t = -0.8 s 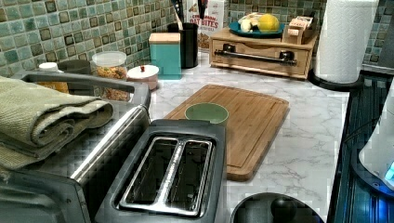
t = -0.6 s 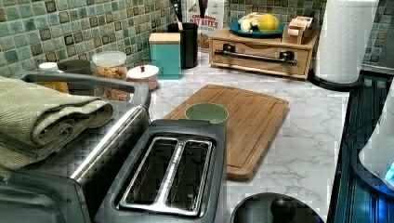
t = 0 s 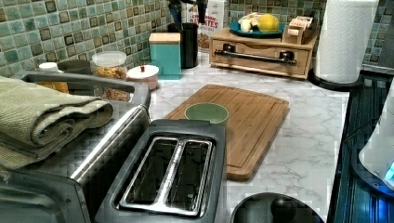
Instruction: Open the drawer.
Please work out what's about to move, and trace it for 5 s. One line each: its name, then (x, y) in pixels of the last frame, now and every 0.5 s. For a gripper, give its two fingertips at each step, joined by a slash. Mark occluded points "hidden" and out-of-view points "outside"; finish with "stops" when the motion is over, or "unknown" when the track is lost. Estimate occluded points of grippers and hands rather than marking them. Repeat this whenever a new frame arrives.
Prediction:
wooden drawer with black handle: (262, 52) (262, 52) (262, 52) (262, 52) (262, 52) (262, 52) (262, 52) (262, 53) (261, 54) (257, 59) (253, 63)
black robot gripper: (181, 31)/(203, 26) (208, 37)/(223, 31) (229, 39)/(239, 32) (239, 37)/(248, 29) (243, 47)/(251, 38) (245, 60)/(254, 49) (245, 70)/(253, 58) (244, 78)/(252, 65) (243, 81)/(251, 68) (233, 88)/(243, 74) (225, 93)/(237, 79)

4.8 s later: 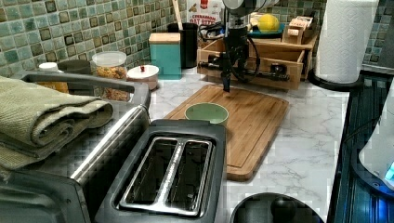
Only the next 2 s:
black robot gripper: (227, 92)/(238, 78) (223, 95)/(235, 80) (220, 97)/(232, 83) stops

